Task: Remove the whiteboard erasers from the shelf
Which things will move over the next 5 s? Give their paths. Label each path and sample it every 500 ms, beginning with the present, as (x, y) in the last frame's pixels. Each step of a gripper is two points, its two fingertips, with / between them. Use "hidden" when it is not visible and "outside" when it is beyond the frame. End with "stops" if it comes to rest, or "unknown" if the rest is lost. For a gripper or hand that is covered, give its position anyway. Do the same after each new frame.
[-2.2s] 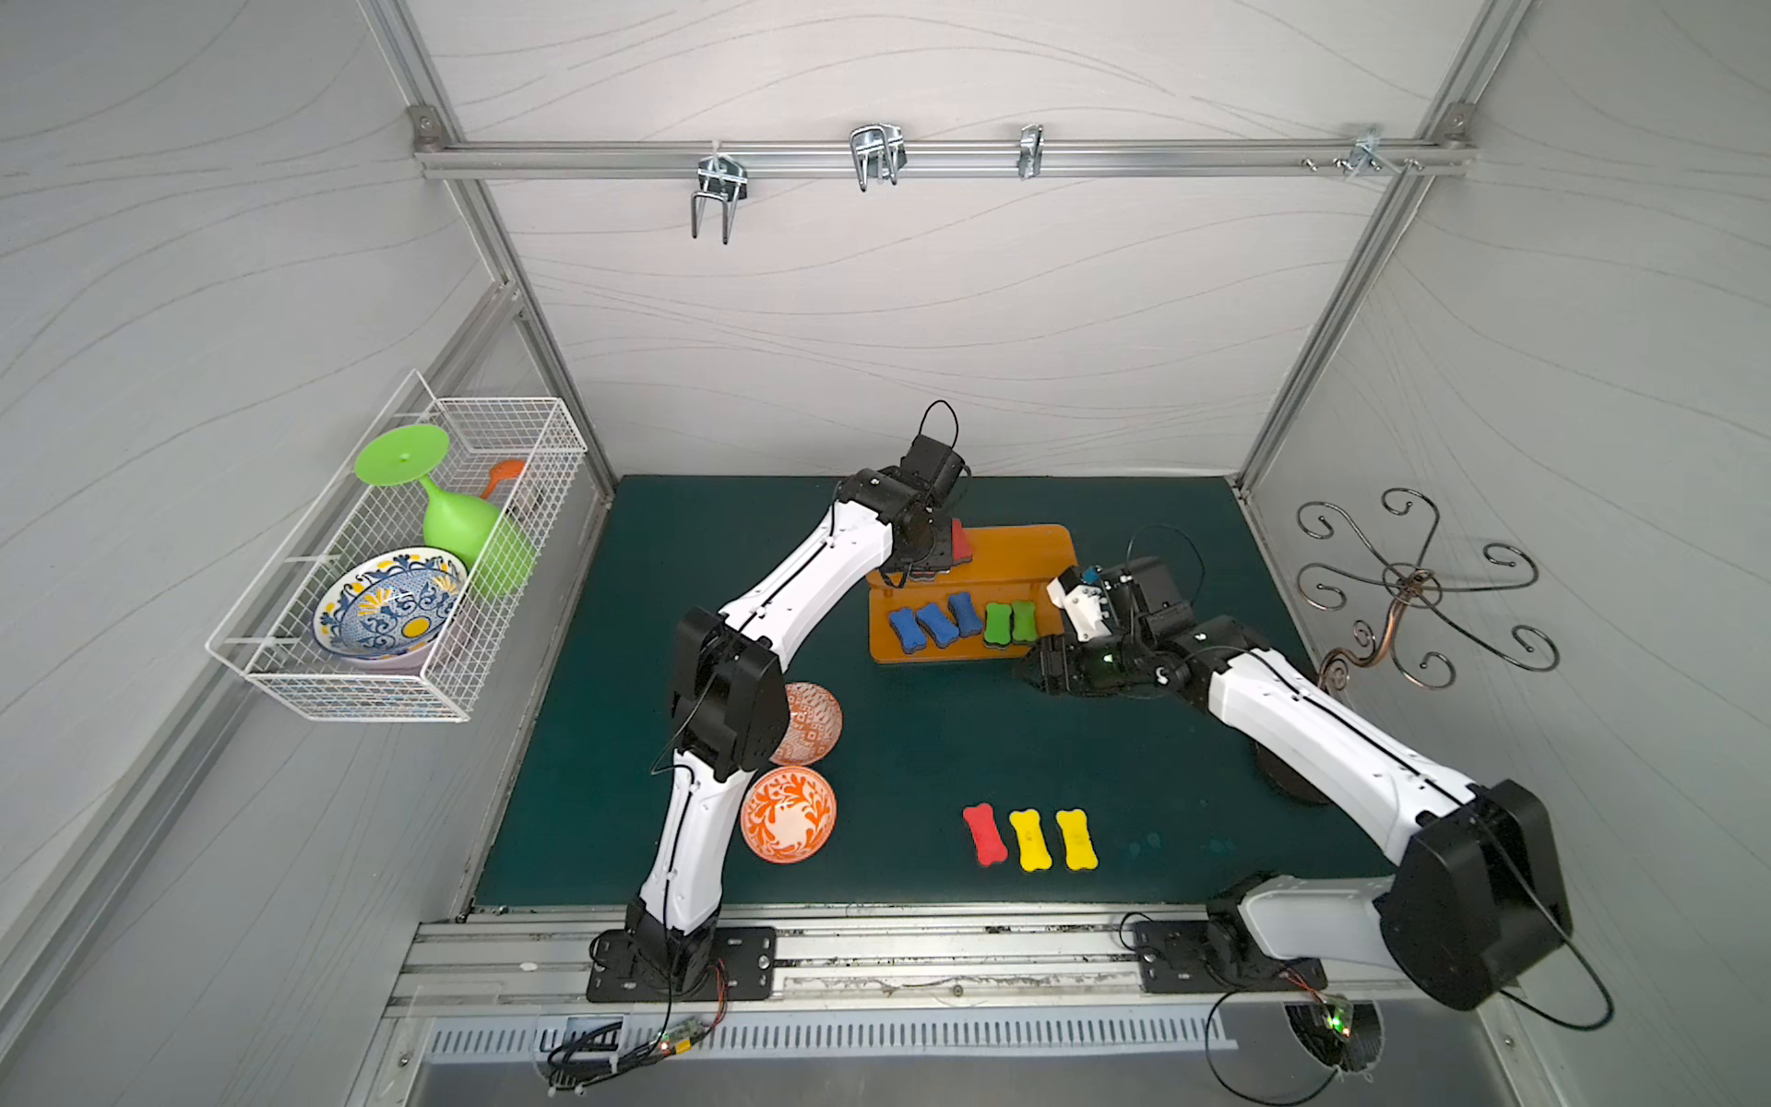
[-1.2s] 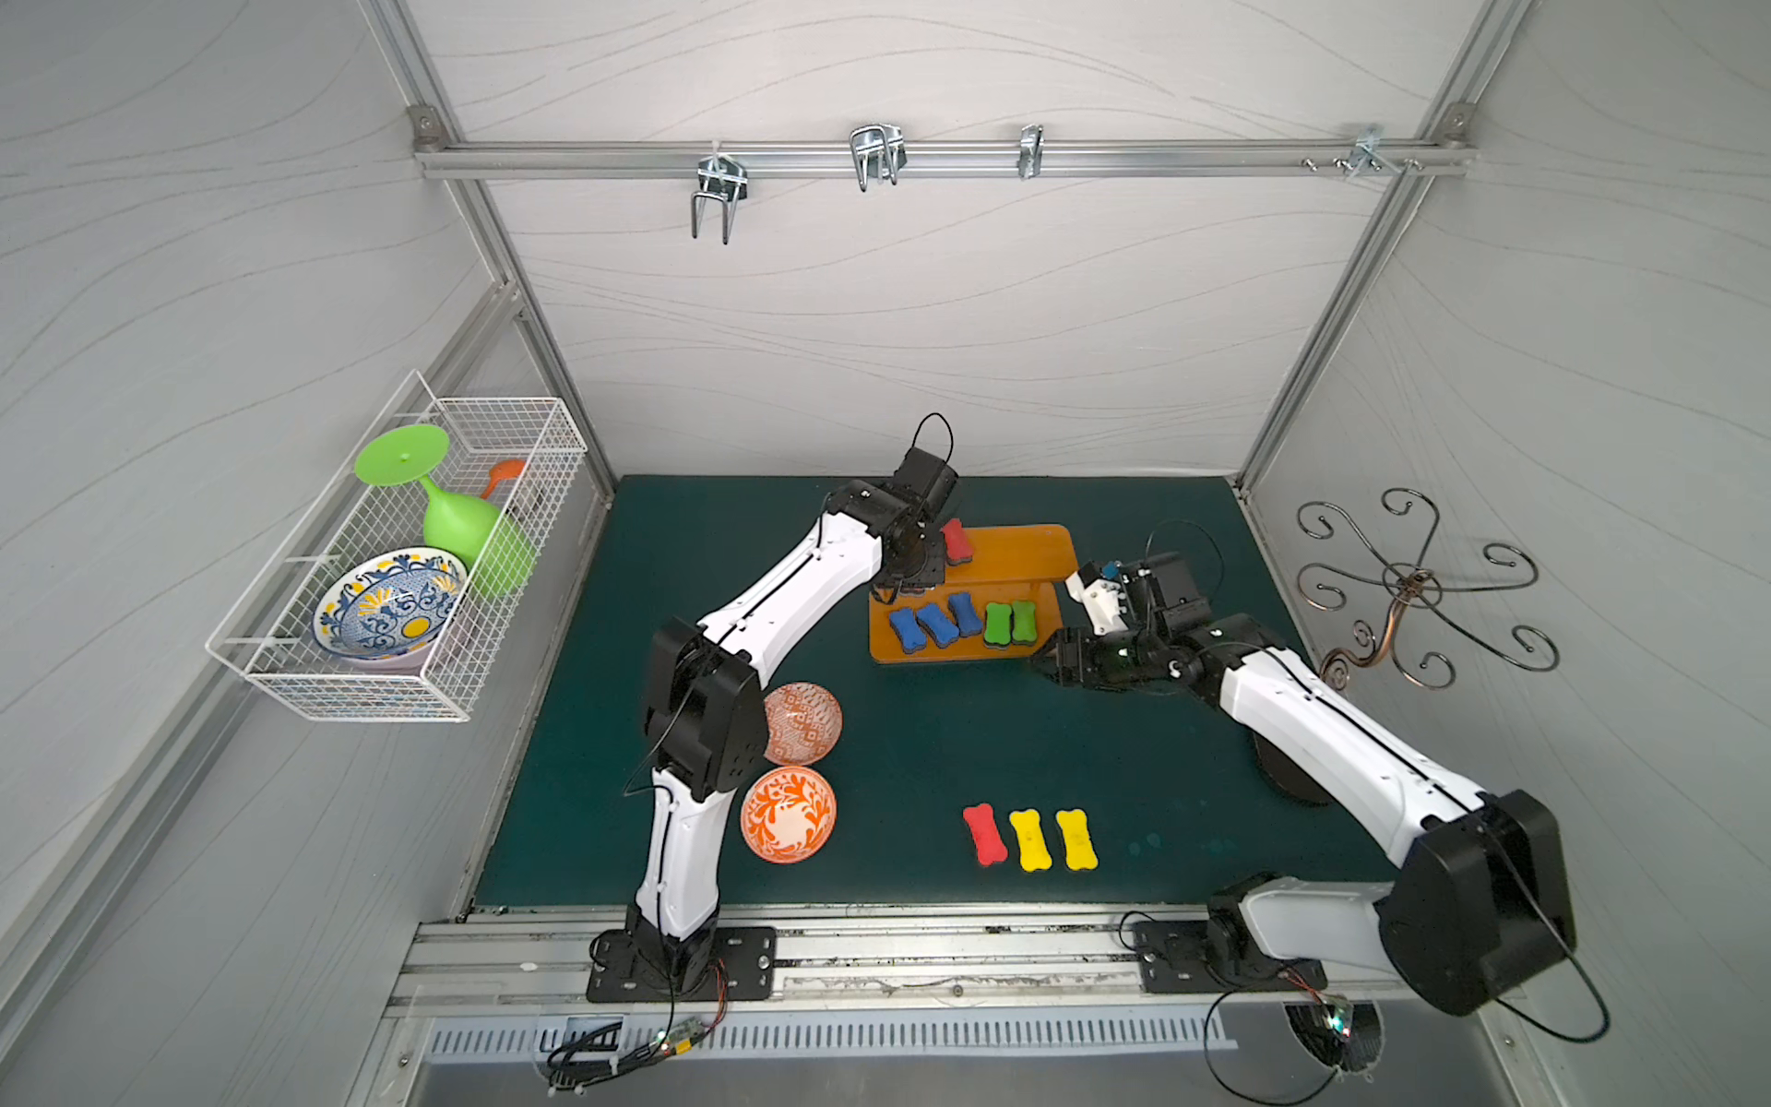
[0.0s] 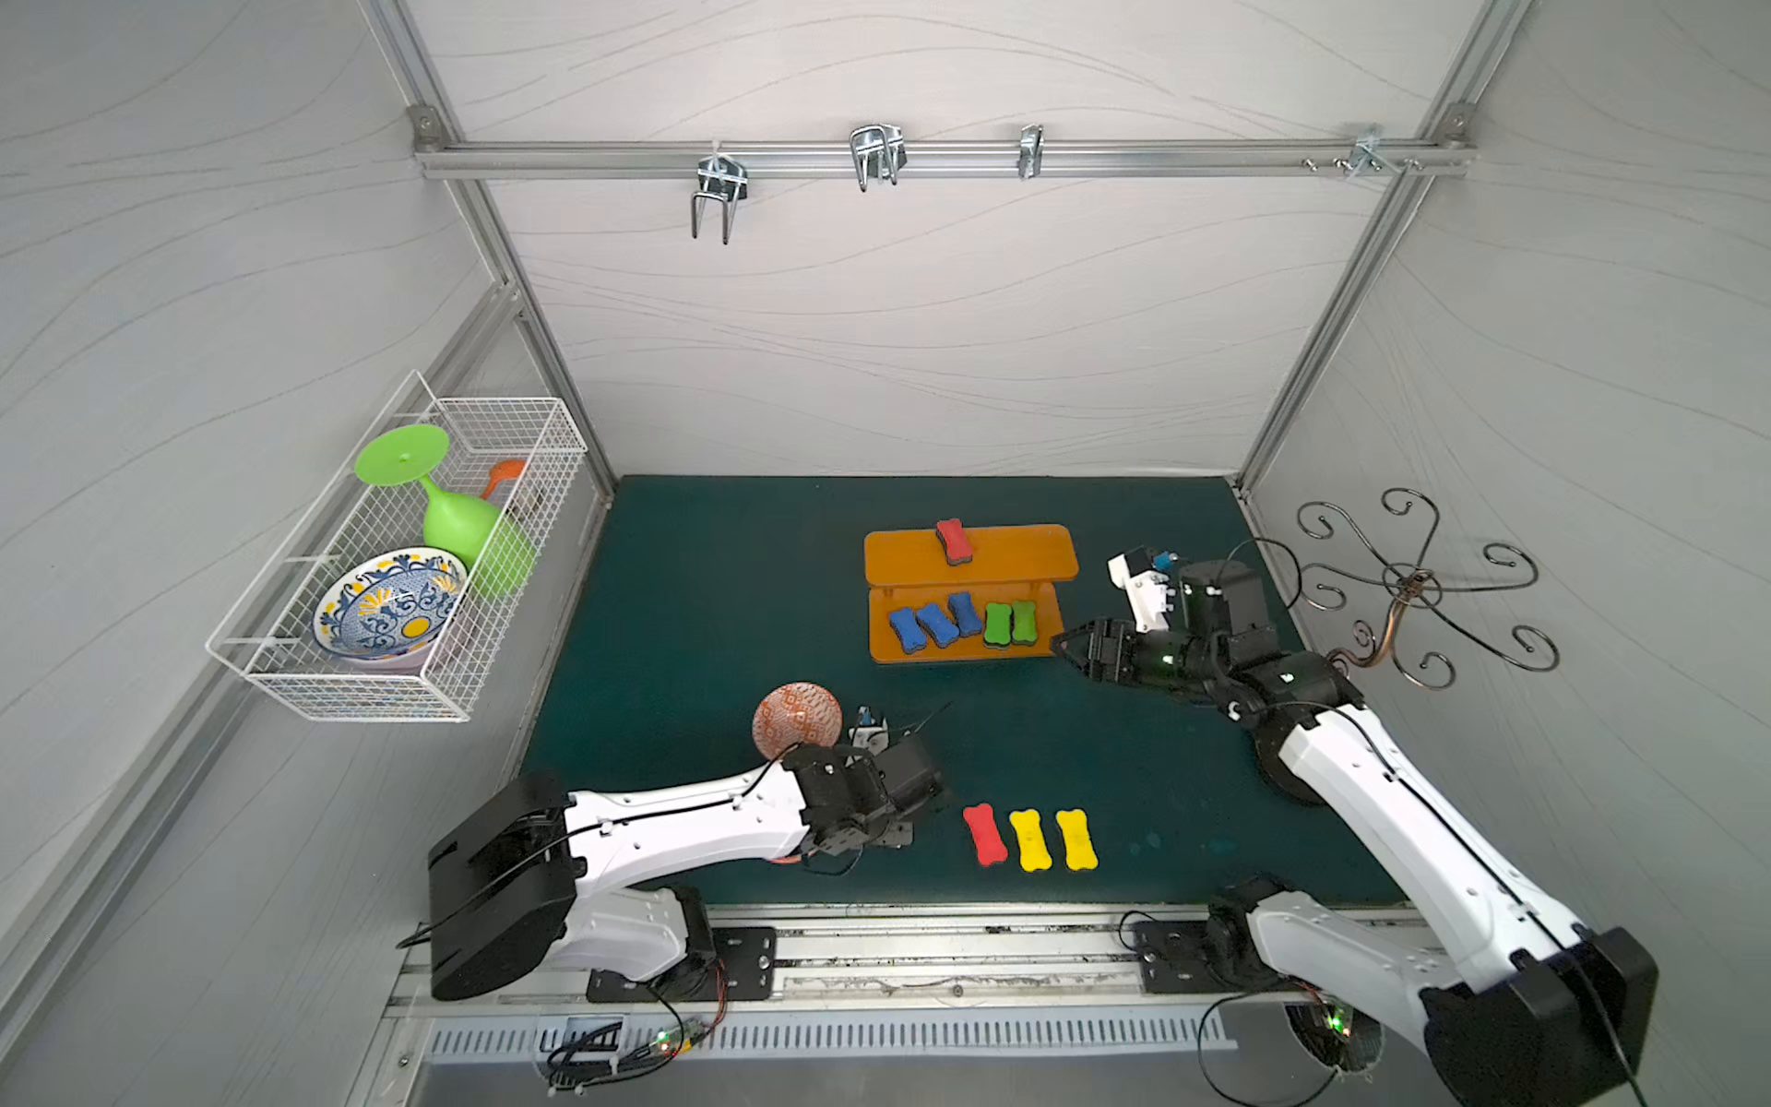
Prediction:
left gripper: (866, 827)/(894, 830) (863, 831)/(896, 833) (860, 835)/(898, 836) (862, 824)/(903, 824) (884, 752)/(923, 754) (908, 668)/(947, 670) (938, 566)/(976, 568) (944, 546)/(978, 548) (944, 547)/(973, 548) (940, 577)/(965, 578) (923, 719)/(950, 722)

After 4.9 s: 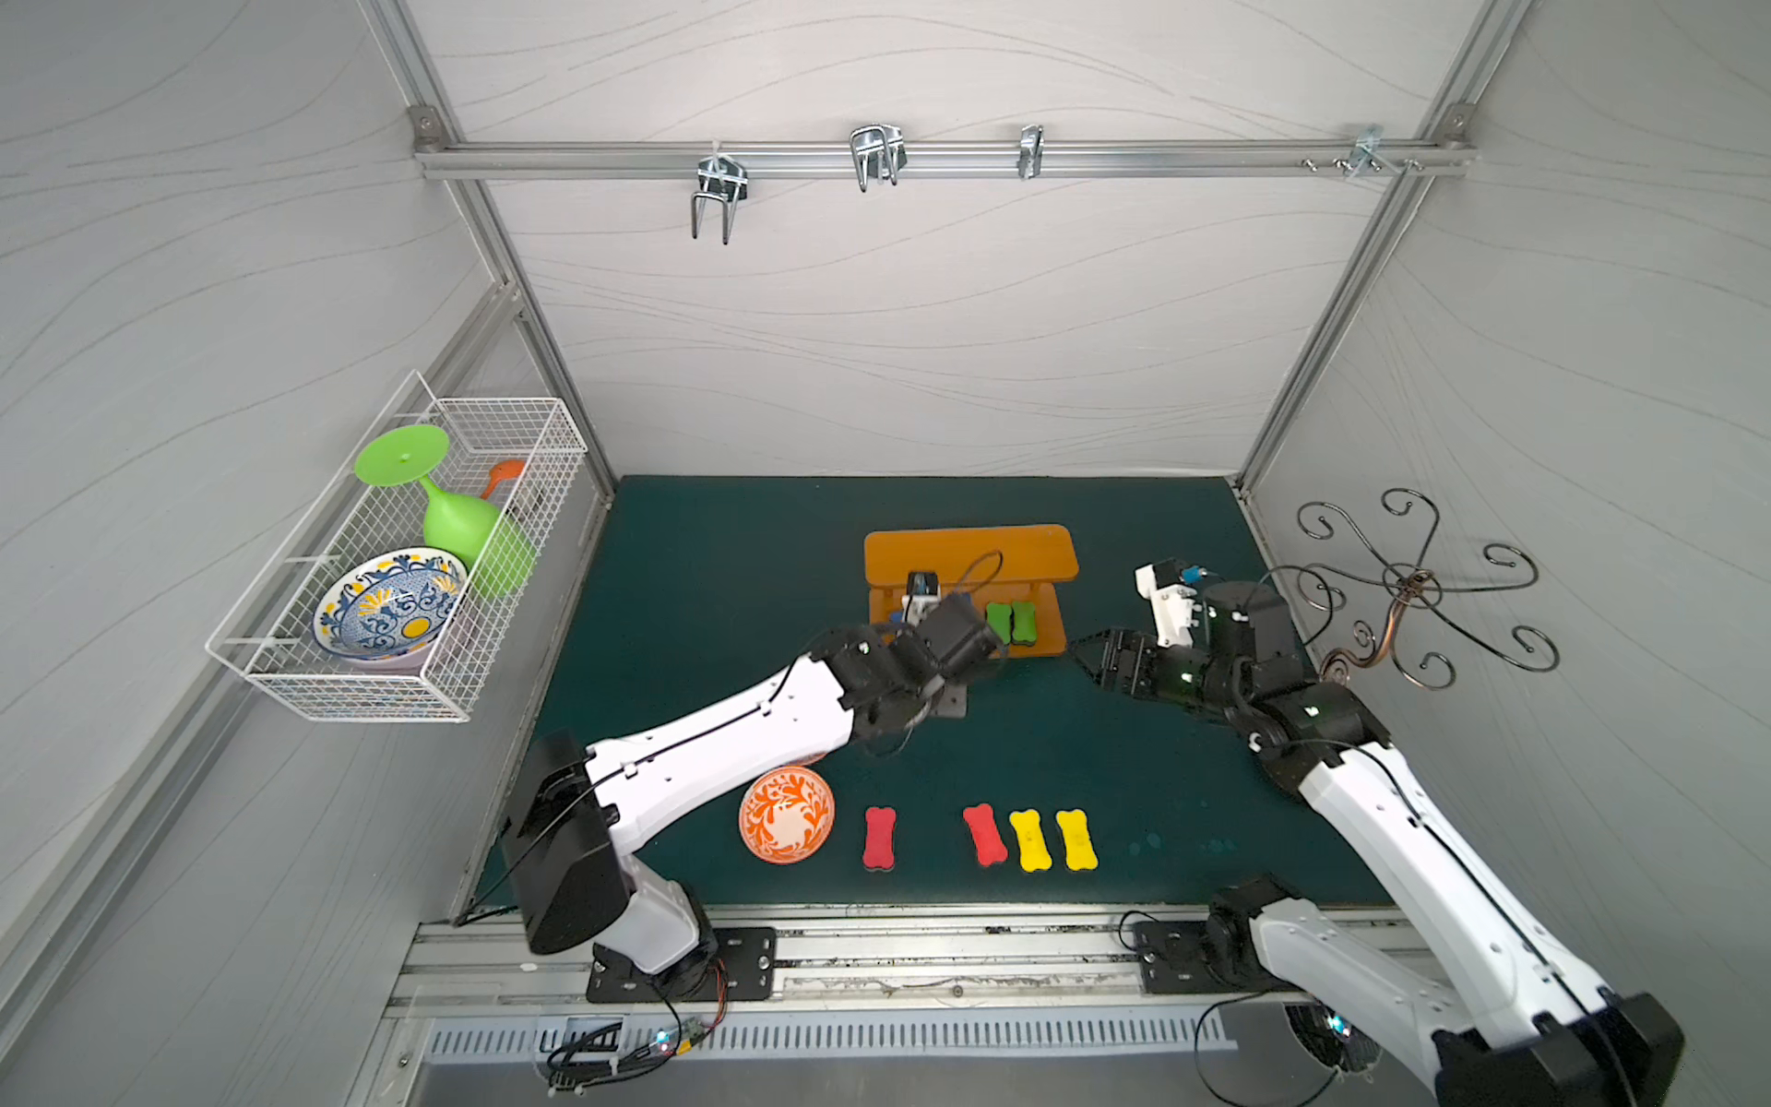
left gripper: (924, 695)/(952, 697) (916, 816)/(944, 819) (919, 836)/(946, 836) (918, 836)/(945, 836) (916, 836)/(944, 836) (912, 836)/(950, 836) (913, 829)/(952, 829) (901, 711)/(919, 696) (886, 594)/(883, 564) (875, 589)/(872, 562) (864, 585)/(861, 561)
right gripper: (1071, 645)/(1074, 670) (1088, 653)/(1096, 678) (1090, 656)/(1099, 681) (1090, 657)/(1099, 682) (1090, 658)/(1099, 683) (1088, 661)/(1096, 686) (1088, 661)/(1096, 686) (1081, 606)/(1083, 628) (1074, 549)/(1071, 569) (1076, 542)/(1074, 562) (1078, 534)/(1077, 556)

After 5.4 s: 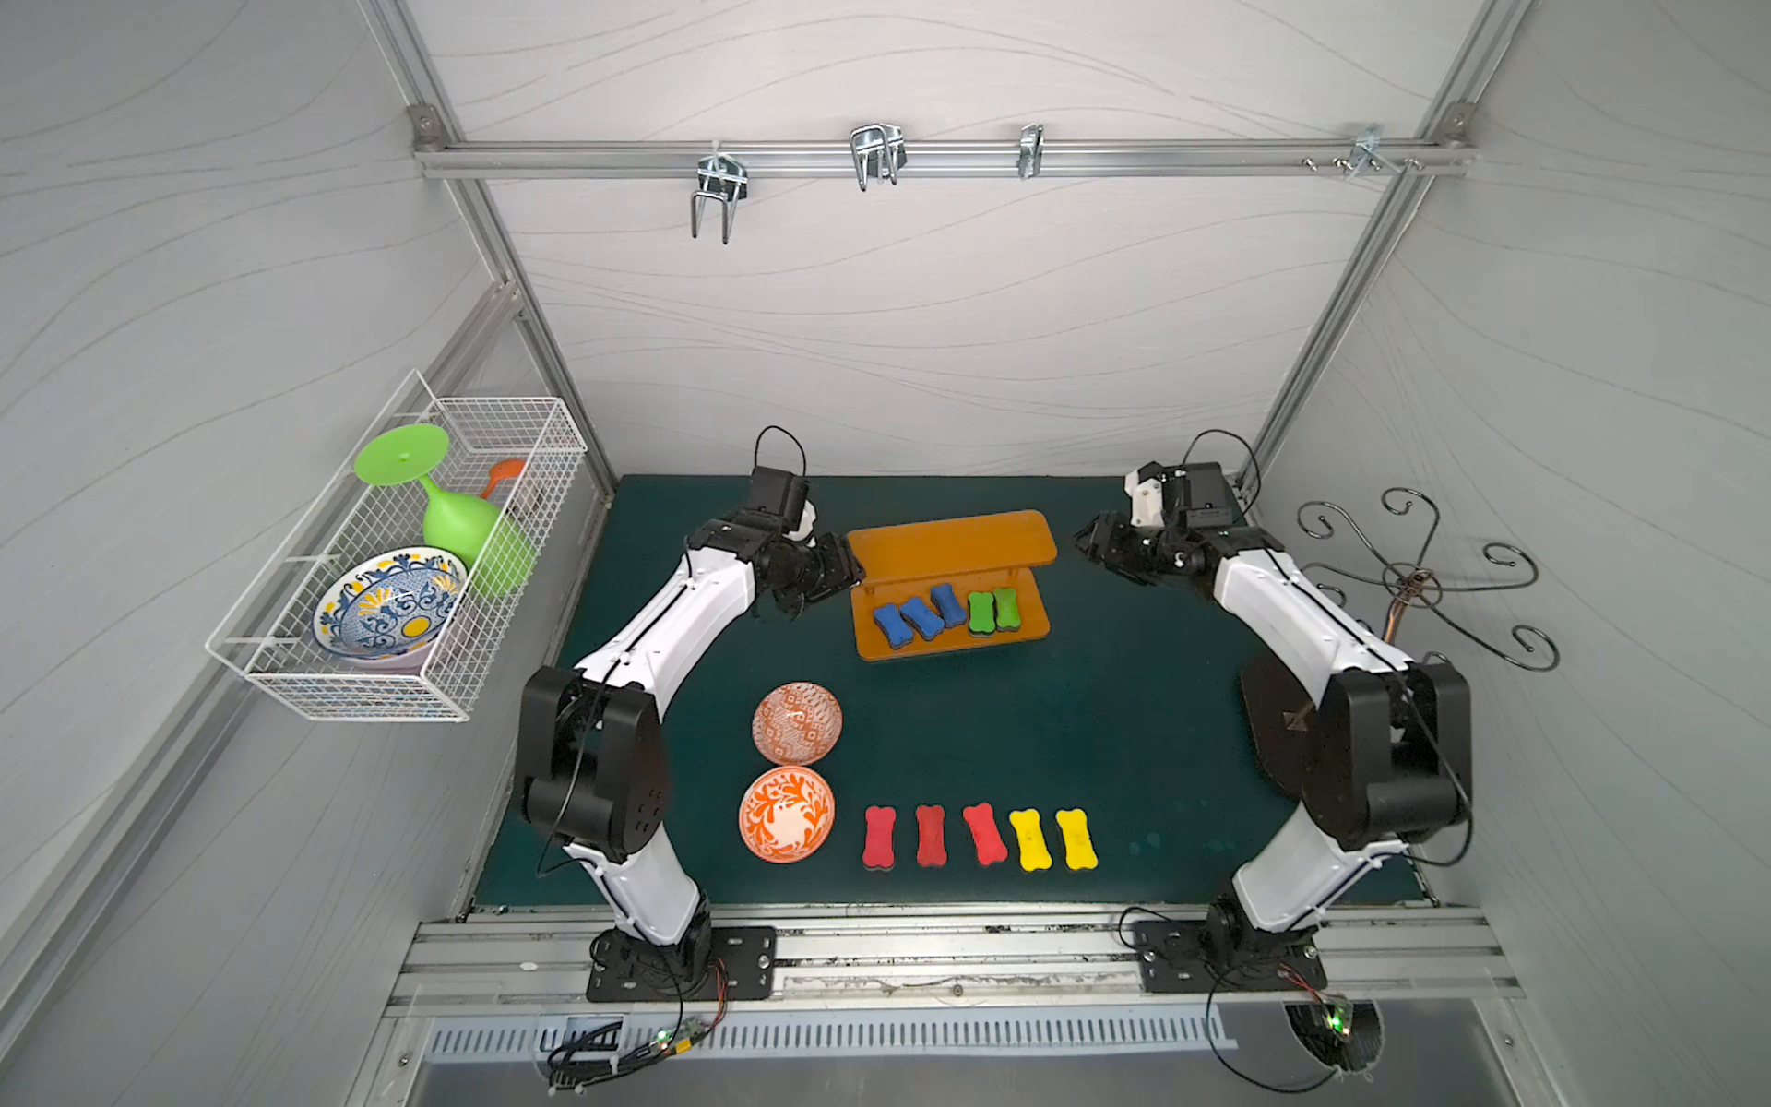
green eraser: (1007, 609) (1007, 609) (1007, 609) (1007, 609) (1007, 609) (1016, 622) (1057, 689) (1060, 752) stops
right gripper: (1079, 529)/(1079, 551) (1045, 591)/(1043, 608) (1022, 601)/(1022, 617) (1014, 601)/(1014, 615) (1013, 603)/(1015, 614) (1024, 617)/(1024, 628) (1065, 684)/(1068, 695) (1071, 746)/(1073, 757) (1066, 750)/(1068, 766) (1037, 677)/(1036, 693) (1011, 625)/(1008, 642)

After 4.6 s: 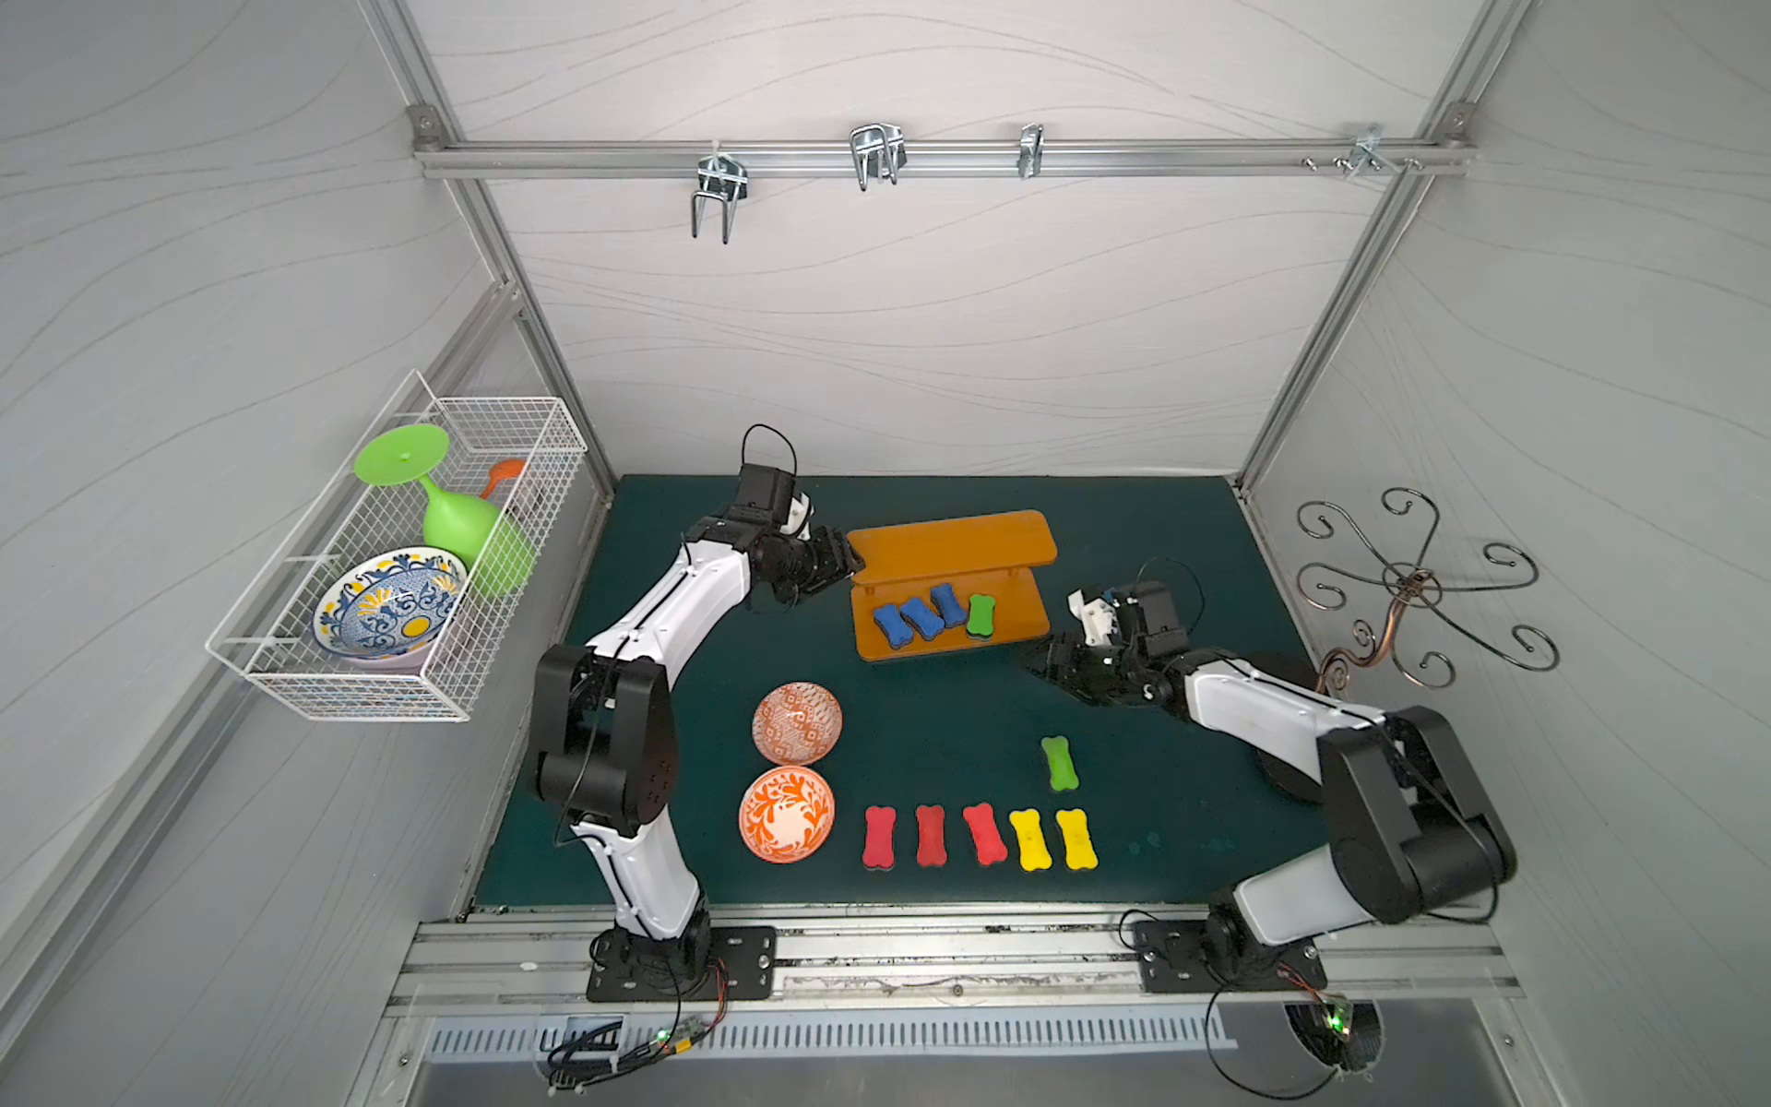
green eraser: (980, 614) (980, 614) (980, 614) (979, 614) (980, 616) (994, 635) (1009, 701) (1018, 759) stops
right gripper: (1029, 656)/(1027, 673) (1005, 614)/(1002, 631) (991, 601)/(991, 617) (985, 608)/(985, 621) (989, 614)/(989, 625) (1007, 635)/(1006, 646) (1026, 698)/(1026, 710) (1034, 753)/(1034, 765) (1033, 765)/(1033, 778) (1030, 763)/(1032, 783) (1016, 721)/(1019, 740)

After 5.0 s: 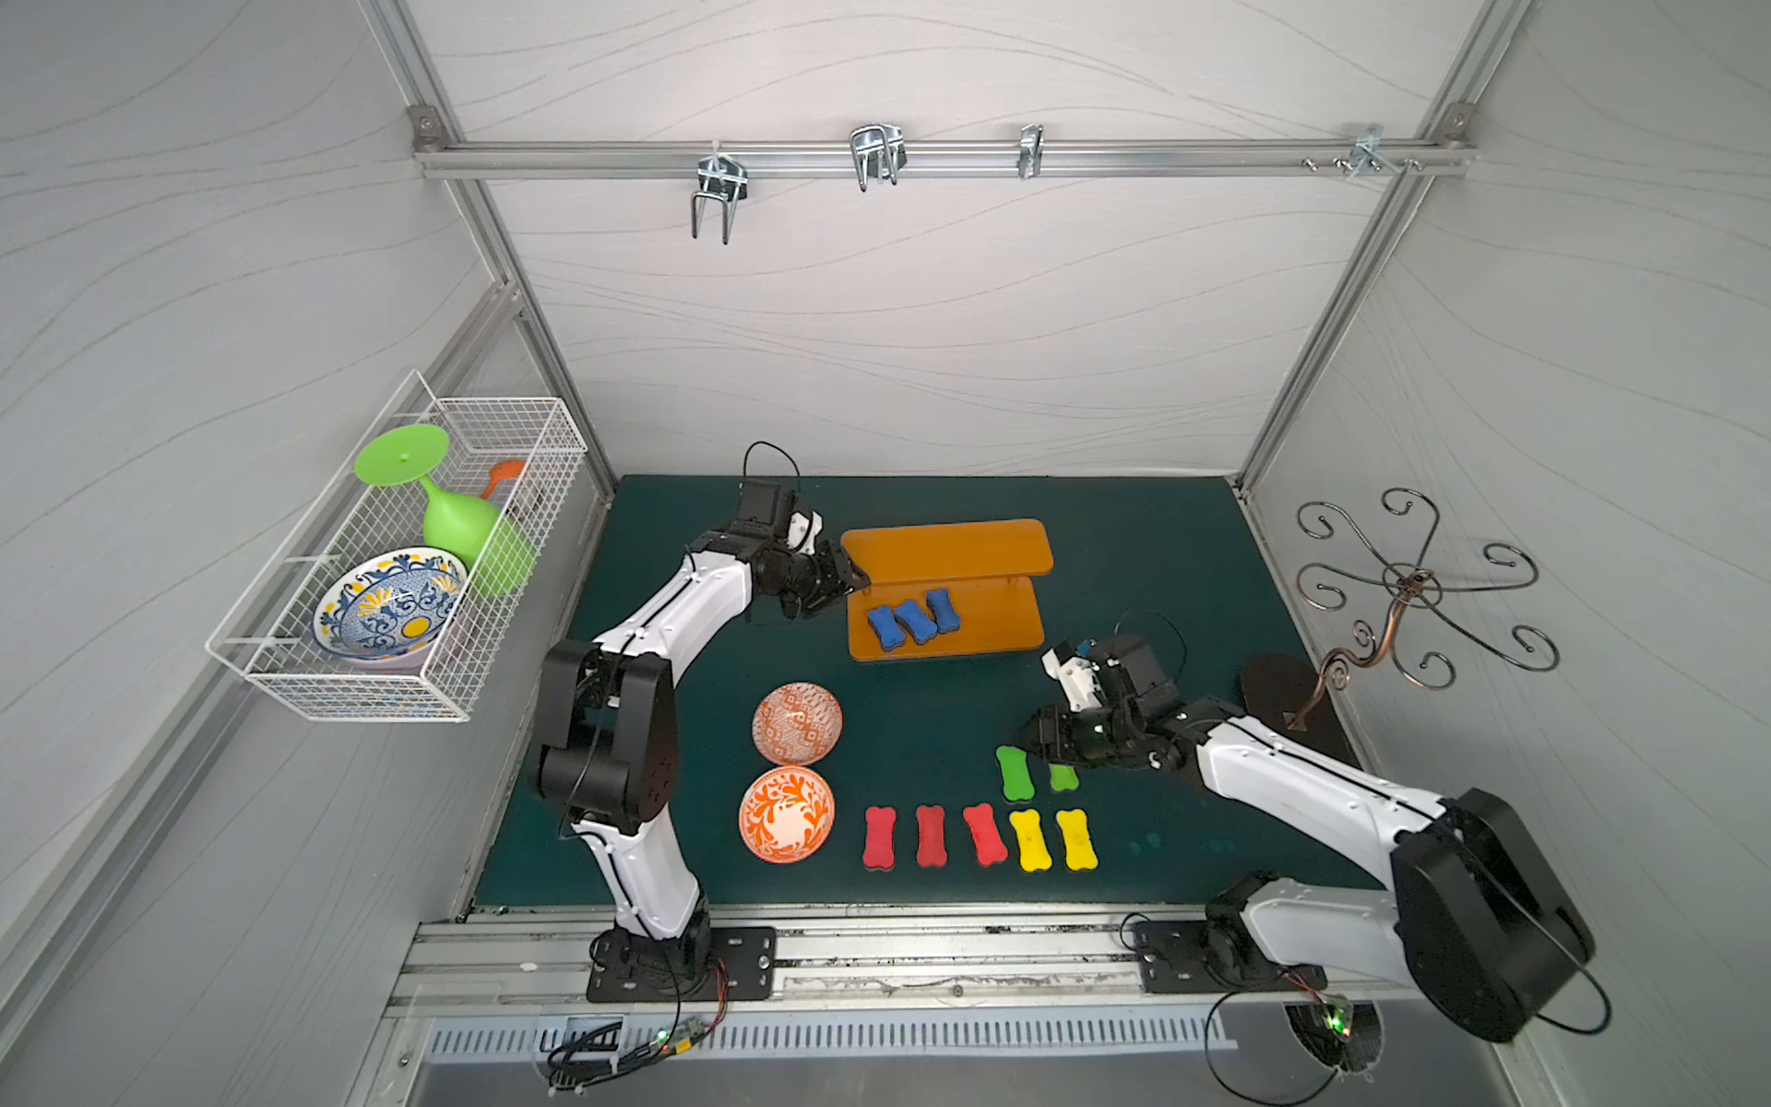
blue eraser: (916, 620) (916, 620) (916, 620) (921, 622) (930, 623) (944, 625) stops
blue eraser: (885, 628) (885, 628) (885, 628) (890, 628) (900, 632) (915, 637) stops
left gripper: (866, 584)/(861, 565) (880, 592)/(872, 570) (827, 559)/(825, 537) (856, 564)/(850, 544) (878, 569)/(870, 550) (885, 577)/(878, 557) stops
right gripper: (1015, 728)/(1018, 747) (1024, 617)/(1021, 637) (1046, 584)/(1046, 603) (1048, 577)/(1048, 595) (1043, 577)/(1043, 593) (1012, 597)/(1014, 613) (989, 604)/(991, 621) (985, 603)/(988, 620) (981, 617)/(985, 631) (976, 606)/(982, 619) (975, 604)/(980, 617)

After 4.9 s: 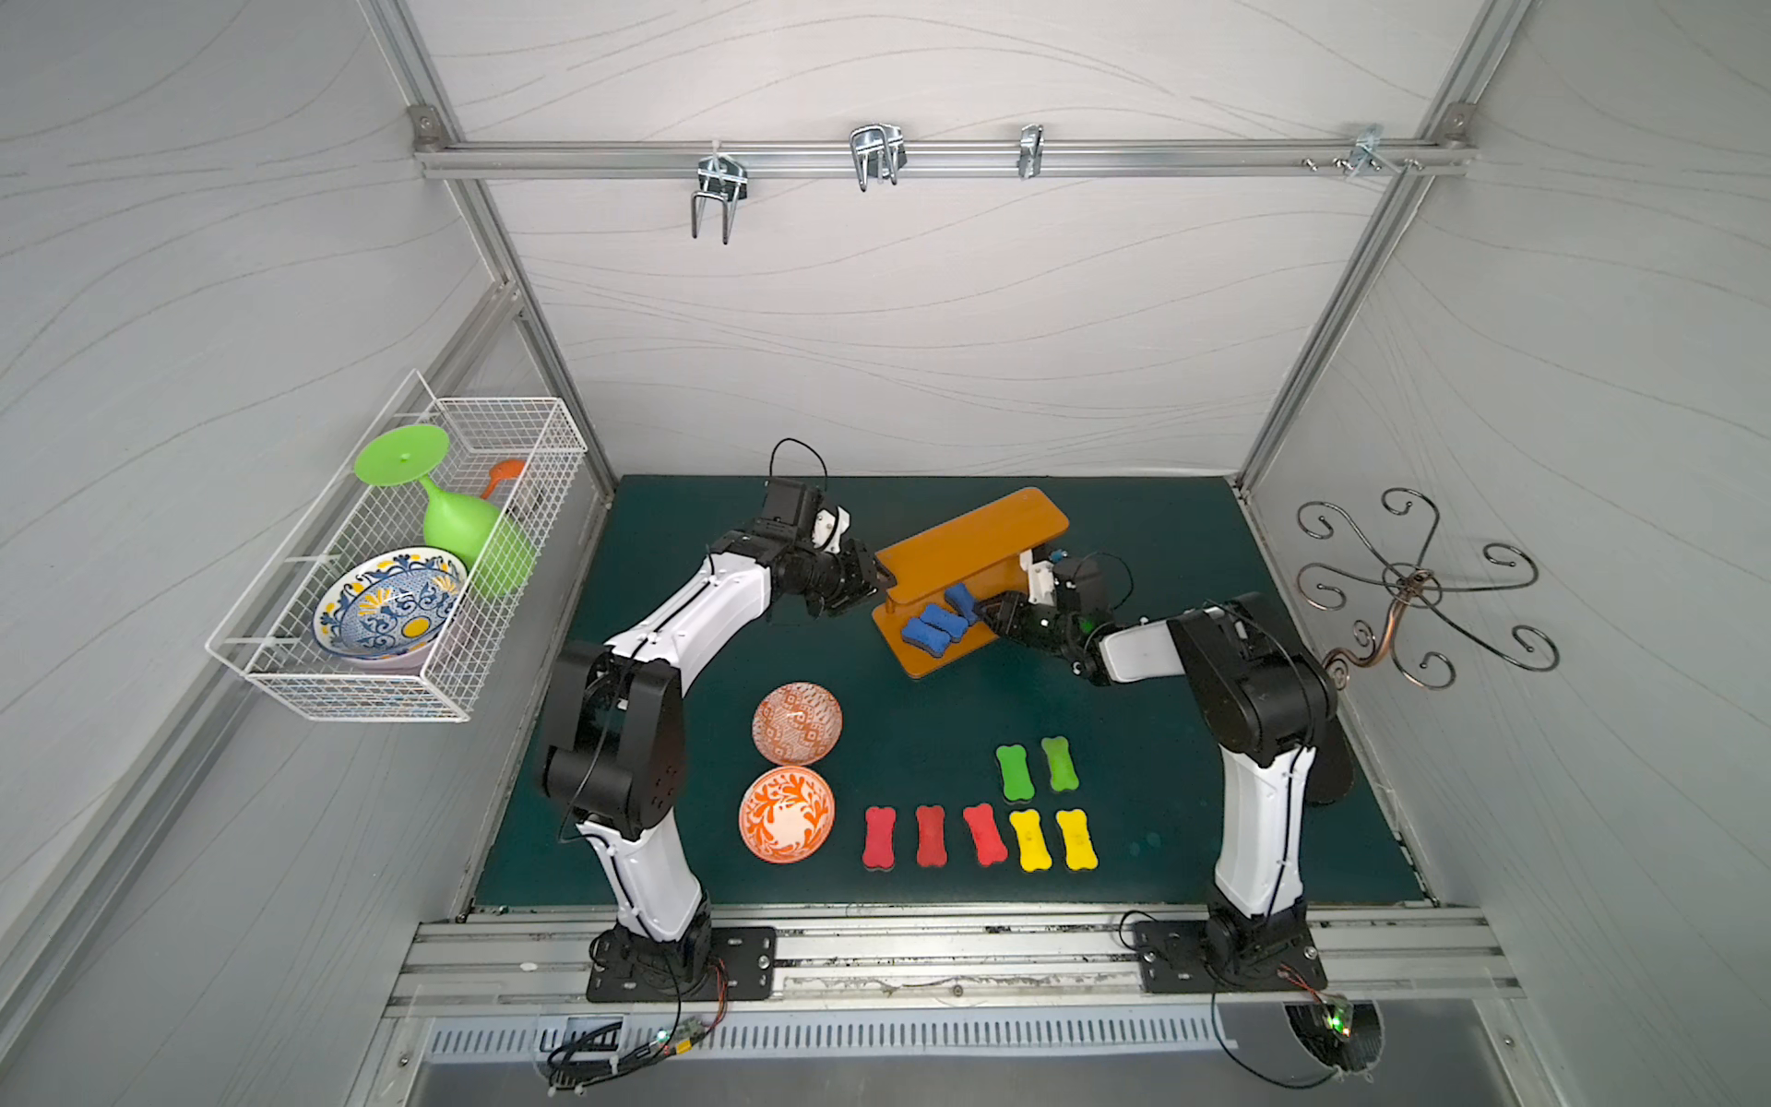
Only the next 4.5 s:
blue eraser: (963, 601) (965, 603) (996, 614) (988, 725) (956, 756) stops
left gripper: (891, 587)/(885, 567) (884, 589)/(879, 570) (880, 592)/(872, 573) (861, 614)/(855, 592) (836, 628)/(839, 604) stops
right gripper: (974, 603)/(980, 617) (978, 605)/(982, 617) (1010, 620)/(1013, 631) (1007, 731)/(1010, 742) (975, 757)/(978, 770) (982, 751)/(988, 775) (1004, 762)/(1010, 793) stops

